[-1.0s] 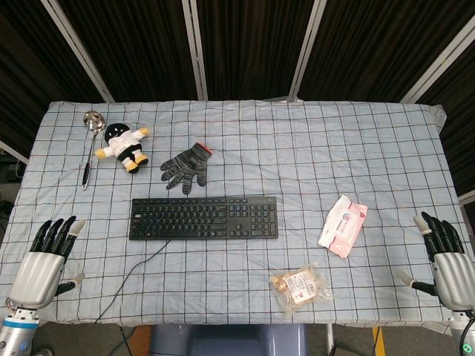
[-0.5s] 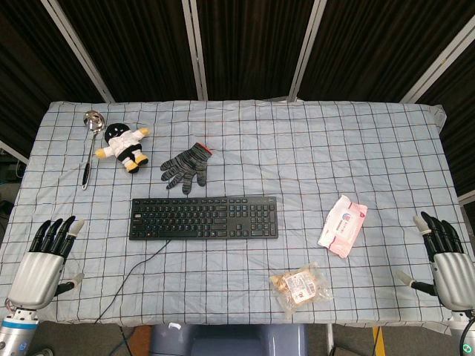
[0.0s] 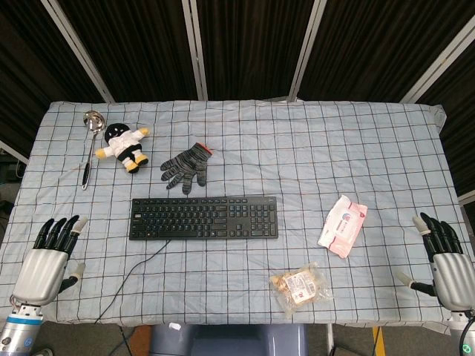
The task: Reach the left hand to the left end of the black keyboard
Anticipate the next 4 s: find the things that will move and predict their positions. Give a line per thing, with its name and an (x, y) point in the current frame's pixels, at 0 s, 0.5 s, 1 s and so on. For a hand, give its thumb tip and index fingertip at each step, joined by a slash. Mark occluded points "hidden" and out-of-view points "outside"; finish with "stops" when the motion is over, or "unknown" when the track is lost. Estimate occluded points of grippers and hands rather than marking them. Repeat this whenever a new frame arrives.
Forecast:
left robot hand: (83, 264)/(85, 218) (90, 239)/(102, 205) (110, 232)/(120, 205) (122, 229)/(133, 205) (130, 228)/(141, 207) (132, 230)/(143, 208) (131, 231)/(142, 208) (131, 228)/(143, 205) (122, 223)/(134, 191)

